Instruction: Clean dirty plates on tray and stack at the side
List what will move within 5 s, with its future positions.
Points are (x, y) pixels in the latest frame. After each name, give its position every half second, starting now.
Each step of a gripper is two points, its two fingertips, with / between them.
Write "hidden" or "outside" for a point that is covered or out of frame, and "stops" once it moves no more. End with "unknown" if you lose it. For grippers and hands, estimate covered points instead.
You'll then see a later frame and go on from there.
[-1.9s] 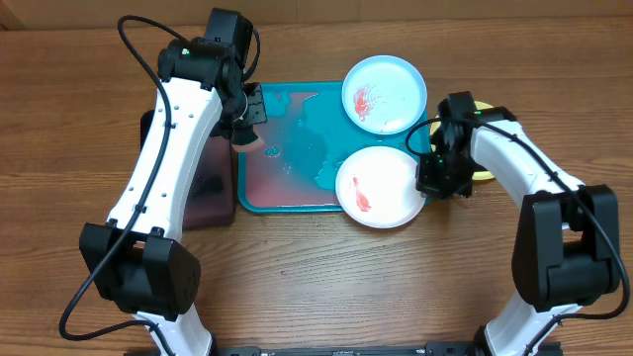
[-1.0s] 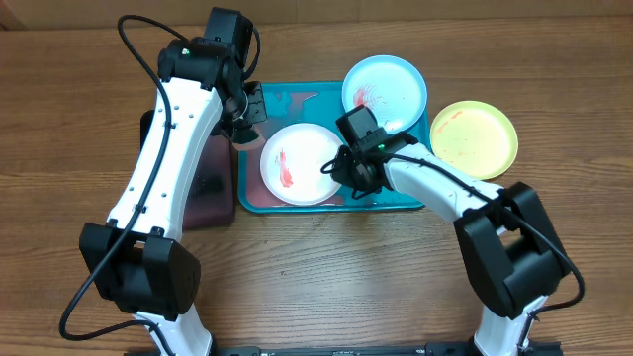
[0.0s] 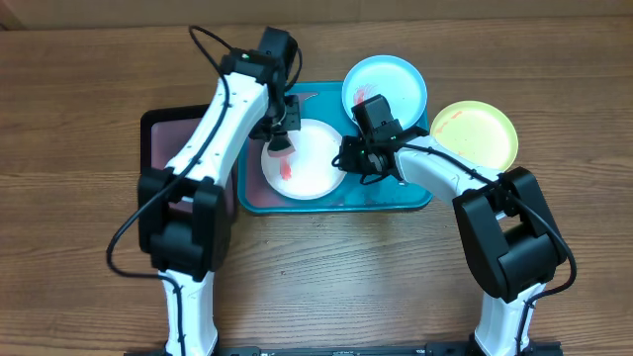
pink and green sponge: (280, 144) (284, 158) (285, 163) (290, 163) (292, 158) (284, 170) (292, 158) (278, 168) (303, 162) (286, 166) (306, 168)
robot's left gripper: (279, 134)/(280, 134) (284, 152)/(284, 152) (304, 165)/(304, 165) (284, 158)/(284, 158) (305, 148)/(306, 148) (287, 167)/(287, 167) (304, 145)/(304, 145) (277, 165)/(277, 165) (327, 155)/(327, 155) (256, 160)/(257, 160) (321, 175)/(321, 175)

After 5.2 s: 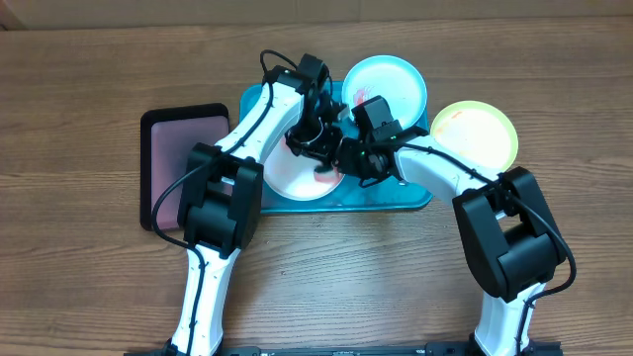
white plate: (305, 160) (304, 162) (303, 162) (306, 159) (314, 151) (322, 143) (330, 124) (339, 100) (344, 100) (348, 128) (351, 155)
pink and green sponge: (327, 166) (288, 159) (285, 160) (281, 156) (275, 146) (268, 136) (265, 136) (266, 143) stops
robot's left gripper: (330, 158)/(330, 158) (263, 152)/(263, 152) (280, 159)/(280, 159) (274, 150)/(274, 150) (294, 177)/(294, 177) (266, 112)/(266, 112) (265, 129)/(265, 129) (266, 136)/(266, 136) stops
robot's right gripper: (349, 167)/(349, 167) (348, 167)/(348, 167) (348, 168)/(348, 168) (348, 168)/(348, 168) (348, 168)/(348, 168) (359, 171)/(359, 171) (377, 134)/(377, 134) (379, 119)/(379, 119) (380, 118)/(380, 118) (379, 120)/(379, 120) (397, 152)/(397, 152)

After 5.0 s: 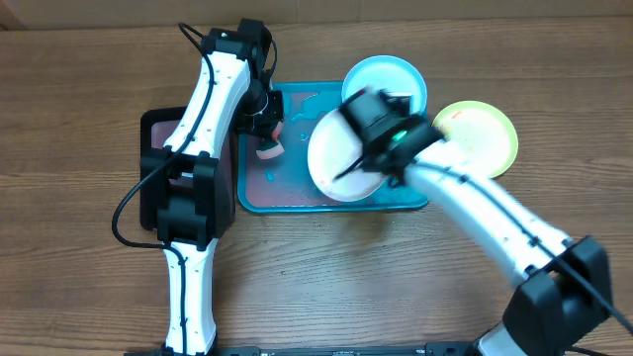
white plate: (351, 155) (469, 110) (473, 137) stops
light blue plate: (384, 95) (384, 95) (384, 95) (378, 104) (372, 114) (360, 128) (329, 155) (328, 156) (322, 156) (317, 152) (316, 151)
pink and green sponge: (270, 142) (270, 141) (270, 140) (270, 140) (270, 140) (270, 139) (270, 139) (272, 139) (284, 137) (294, 149) (303, 161)
robot's left gripper: (269, 135)/(269, 135) (269, 134)/(270, 134) (270, 133)/(270, 133) (270, 132)/(270, 132) (270, 132)/(270, 132) (270, 132)/(270, 132) (270, 132)/(270, 132) (270, 132)/(270, 132) (285, 127)/(285, 127) (294, 140)/(294, 140) (301, 159)/(302, 159)
robot's right gripper: (397, 152)/(397, 152) (528, 135)/(528, 135) (509, 150)/(525, 163) (459, 100)/(475, 110) (409, 133)/(418, 137) (401, 154)/(401, 154) (358, 165)/(380, 164) (366, 148)/(375, 146) (368, 163)/(368, 163) (363, 165)/(363, 165) (362, 164)/(362, 164)

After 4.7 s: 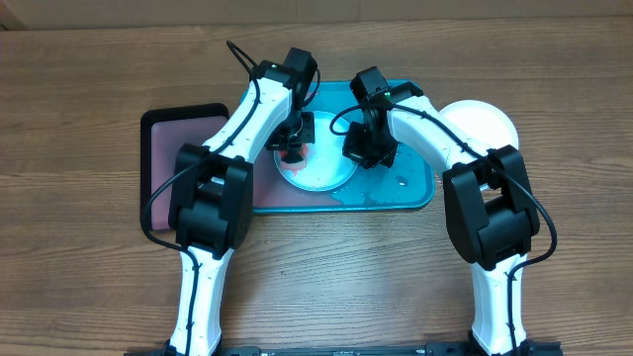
light blue plate: (316, 151) (316, 151) (312, 152) (308, 154) (305, 158) stops
pink and green sponge: (294, 155) (309, 164) (307, 163) (305, 159) (297, 158) (304, 163) (309, 159) (291, 166) (318, 151) (281, 169) (321, 155)
robot's left gripper: (292, 149)/(292, 149) (314, 158)/(314, 158) (298, 149)/(298, 149) (323, 144)/(323, 144) (271, 150)/(271, 150) (329, 168)/(329, 169) (297, 146)/(297, 146) (300, 162)/(300, 162) (311, 142)/(311, 142) (284, 165)/(284, 165) (319, 146)/(319, 146)
robot's right gripper: (362, 164)/(363, 164) (362, 164)/(362, 164) (353, 161)/(353, 161) (354, 166)/(354, 166) (348, 169)/(348, 169) stops

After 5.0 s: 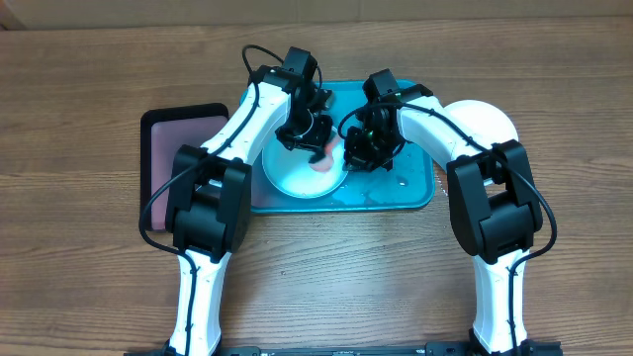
light blue plate: (306, 158) (320, 155) (335, 151) (373, 129) (394, 113) (402, 103) (405, 98) (403, 97) (400, 97) (389, 103) (406, 104)
pink and green sponge: (321, 155) (294, 140) (268, 126) (271, 134) (275, 139) stops
robot's left gripper: (319, 146)/(319, 146) (267, 145)/(267, 145) (258, 110)/(258, 110) (271, 129)/(272, 129) stops
robot's right gripper: (351, 170)/(351, 170) (352, 170)/(352, 170) (377, 163)/(377, 163) (420, 139)/(420, 139) (423, 128)/(423, 128) (438, 126)/(438, 126) (438, 125)/(438, 125) (437, 127)/(437, 127) (433, 127)/(434, 127) (423, 133)/(423, 133) (415, 131)/(415, 131)

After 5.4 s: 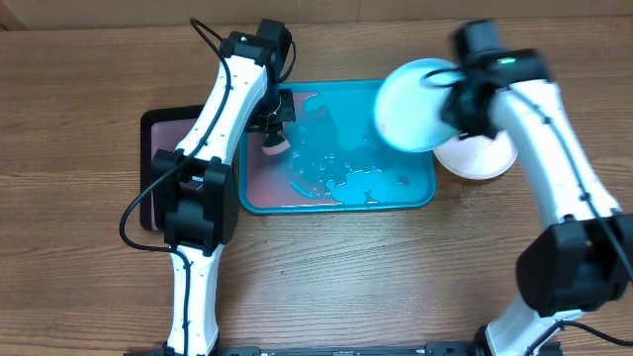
light blue plate: (420, 106) (483, 115) (474, 138) stops
pink and green sponge: (275, 139) (275, 140) (267, 133) (229, 108) (186, 143) (189, 168) (192, 174) stops
robot's left gripper: (273, 130)/(273, 130) (273, 130)/(273, 130) (269, 131)/(270, 131) (226, 87)/(227, 87) (179, 132)/(179, 131) (186, 154)/(188, 154) (158, 169)/(205, 170) (195, 100)/(252, 108) (217, 100)/(274, 112) stops
robot's right gripper: (471, 123)/(471, 123) (521, 145)/(521, 145) (500, 149)/(525, 169) (459, 106)/(499, 129) (426, 110)/(470, 128) (424, 112)/(469, 130) (424, 112)/(469, 129) (436, 83)/(488, 98) (471, 109)/(535, 123) (482, 88)/(548, 100) (458, 152)/(515, 147)

